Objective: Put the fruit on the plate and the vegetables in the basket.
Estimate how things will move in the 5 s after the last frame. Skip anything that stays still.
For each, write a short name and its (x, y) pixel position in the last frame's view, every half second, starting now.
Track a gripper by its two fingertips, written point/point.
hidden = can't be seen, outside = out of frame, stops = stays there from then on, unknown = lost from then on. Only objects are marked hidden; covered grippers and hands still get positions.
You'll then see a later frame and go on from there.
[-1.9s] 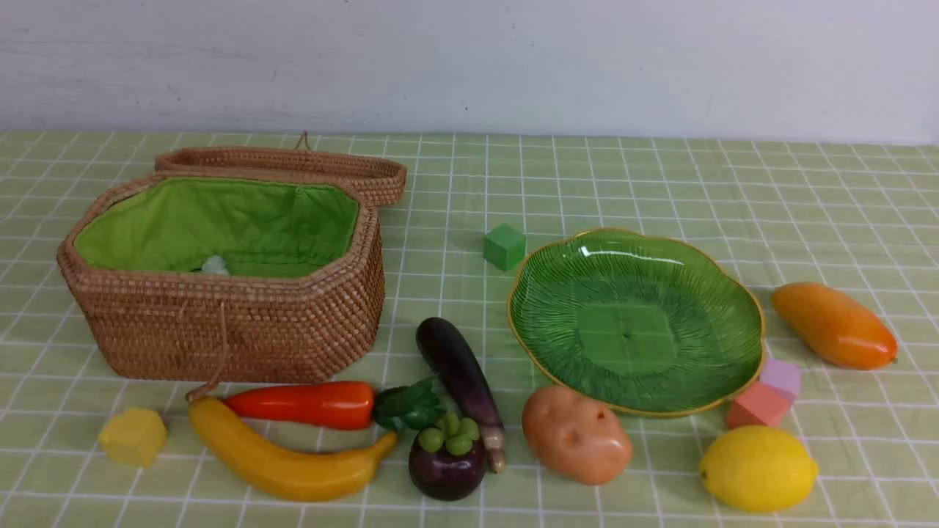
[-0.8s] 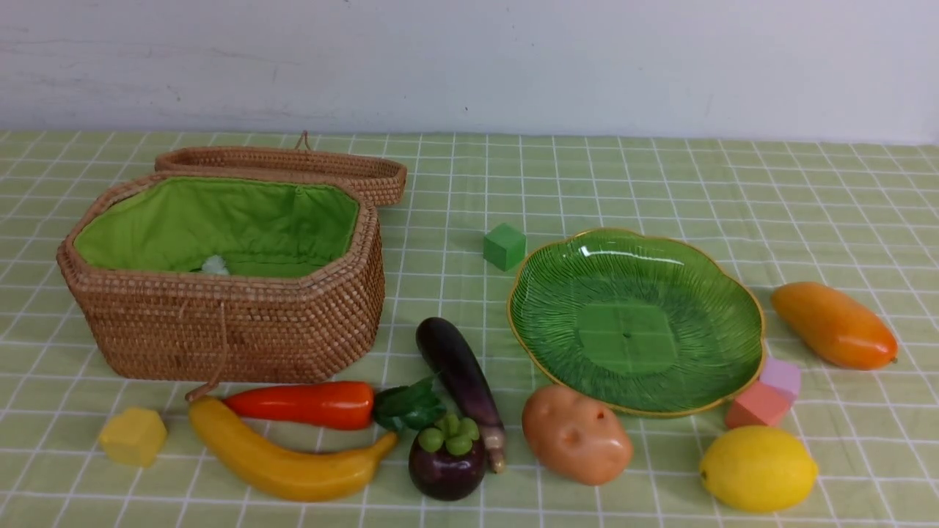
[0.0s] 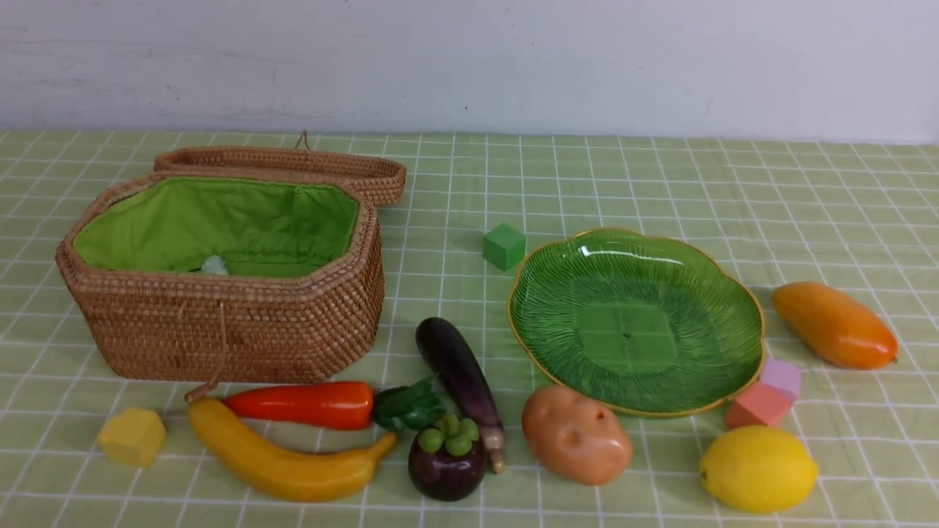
yellow banana: (286, 462) (286, 462) (286, 462) (286, 462) (286, 463) (283, 471) (281, 478) (309, 460) (462, 340) (638, 293) (648, 346)
robot's left gripper: outside outside (206, 483)/(206, 483) outside (310, 460)/(320, 513) (311, 438)/(320, 494) (318, 465)/(320, 513) (321, 497)/outside (516, 326)/(539, 369) (677, 281)/(702, 309) (666, 293)/(713, 344)

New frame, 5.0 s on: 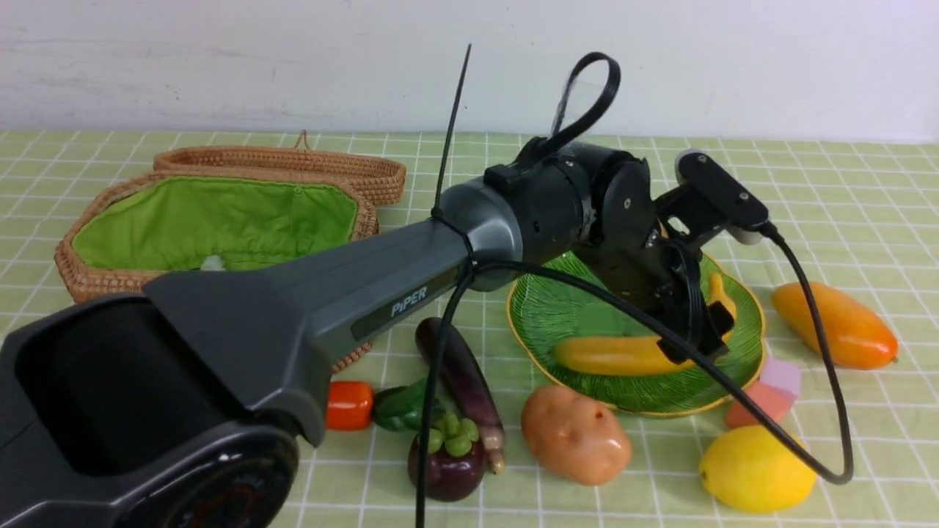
orange carrot with green leaves: (335, 405) (335, 405) (335, 405) (335, 405) (335, 405) (331, 409) (328, 414) (324, 420) (291, 436) (264, 257) (176, 179)
robot's left gripper: (666, 293)/(713, 344) (615, 214)/(615, 214) (274, 502)/(274, 502) (340, 474)/(343, 493) (379, 396)/(386, 467) (378, 393)/(384, 455) (354, 380)/(364, 440) (353, 408)/(360, 456) (324, 413)/(335, 463) (276, 235)/(307, 290) (201, 151)/(231, 195)

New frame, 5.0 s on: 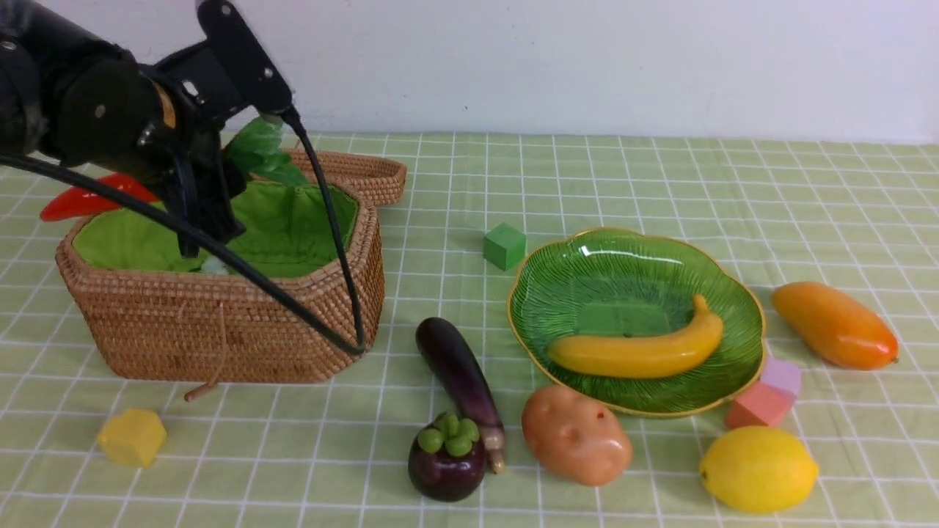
orange carrot with green leaves: (176, 179) hidden hidden hidden hidden hidden (264, 270) (264, 270) (264, 270) hidden hidden
robot's left gripper: (201, 151)/(231, 195) (188, 136)/(243, 200) (350, 284)/(350, 284) (435, 435)/(458, 457) (426, 431)/(479, 499) (418, 440)/(463, 494) (422, 443)/(465, 492) (436, 425)/(493, 486) (432, 444)/(476, 496) (418, 419)/(465, 473) (564, 241)/(622, 283)

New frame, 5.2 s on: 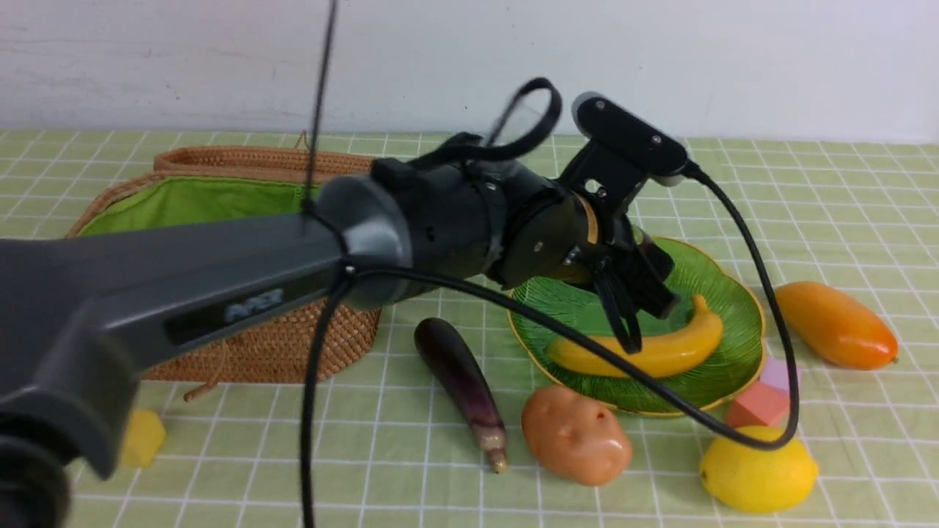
purple eggplant: (462, 384) (462, 384) (462, 384) (462, 384) (462, 384) (462, 385) (463, 377) (468, 357) (473, 347) (479, 323) (466, 268)
robot's left gripper: (598, 238)/(653, 277) (593, 251)/(645, 299) (544, 241)/(580, 266) (462, 403)/(462, 403) (452, 381)/(519, 391) (439, 404)/(498, 414) (449, 418)/(481, 423) (450, 384)/(484, 388) (461, 388)/(497, 394) (461, 373)/(498, 382) (433, 309)/(470, 325)

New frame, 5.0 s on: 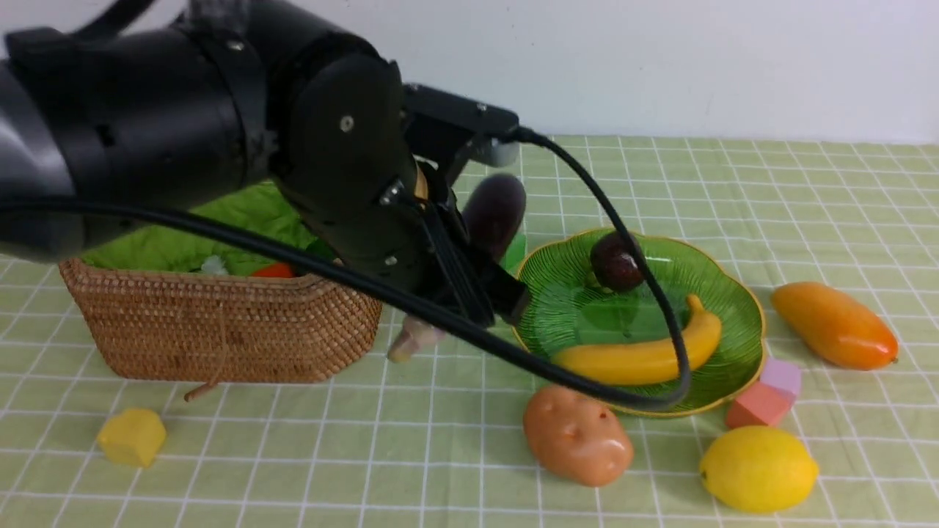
purple eggplant: (465, 264) (321, 180) (207, 161) (217, 182) (218, 218) (220, 267) (220, 267) hidden (220, 267) stops
robot's left gripper: (426, 296)/(463, 313) (248, 199)/(282, 219) (175, 195)/(203, 217) (190, 209)/(217, 230) (169, 193)/(221, 232) (350, 232)/(351, 232) (493, 334)/(493, 334) (509, 430)/(509, 430) (295, 466)/(295, 466) (110, 420)/(110, 420) (104, 421)/(104, 421)
robot's right gripper: outside outside outside outside outside outside outside outside (868, 341)/(886, 328) (616, 450)/(621, 444) (567, 462)/(614, 412)

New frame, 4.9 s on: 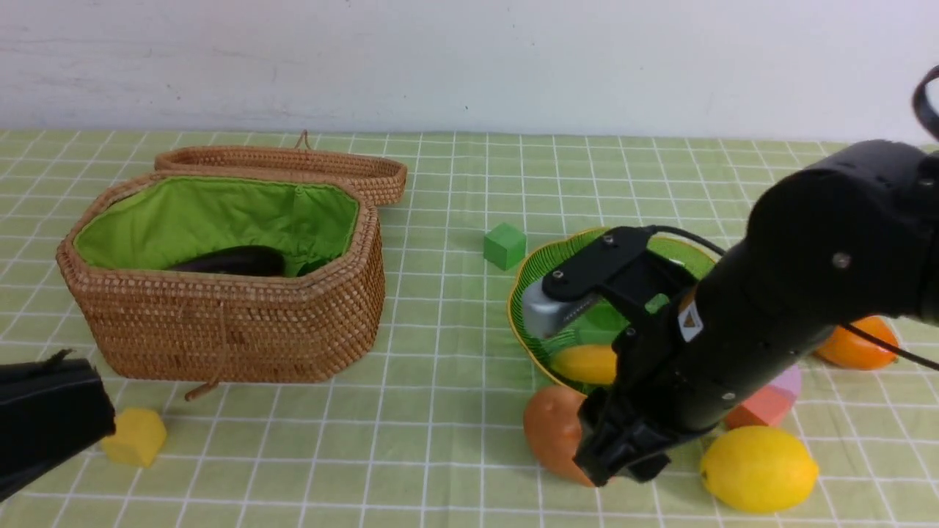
brown potato: (577, 434) (577, 434) (574, 440) (572, 440) (572, 440) (566, 441) (552, 443) (547, 444) (527, 424) (425, 324) (322, 224)
robot's left gripper: (102, 396)/(102, 396) (102, 480)/(102, 480) (105, 498)/(105, 498) (107, 502)/(107, 502) (108, 506)/(108, 506) (108, 506)/(108, 506) (108, 505)/(108, 507) (107, 504)/(109, 507) (107, 504)/(109, 508) (107, 504)/(109, 507) outside
robot's right gripper: (588, 466)/(625, 425) (548, 447)/(595, 396) (554, 464)/(599, 413) (551, 466)/(596, 416) (549, 465)/(594, 415) (543, 468)/(589, 419) (524, 474)/(574, 429) (522, 474)/(570, 431) (517, 477)/(567, 436) (513, 455)/(565, 414) (351, 235)/(413, 208)

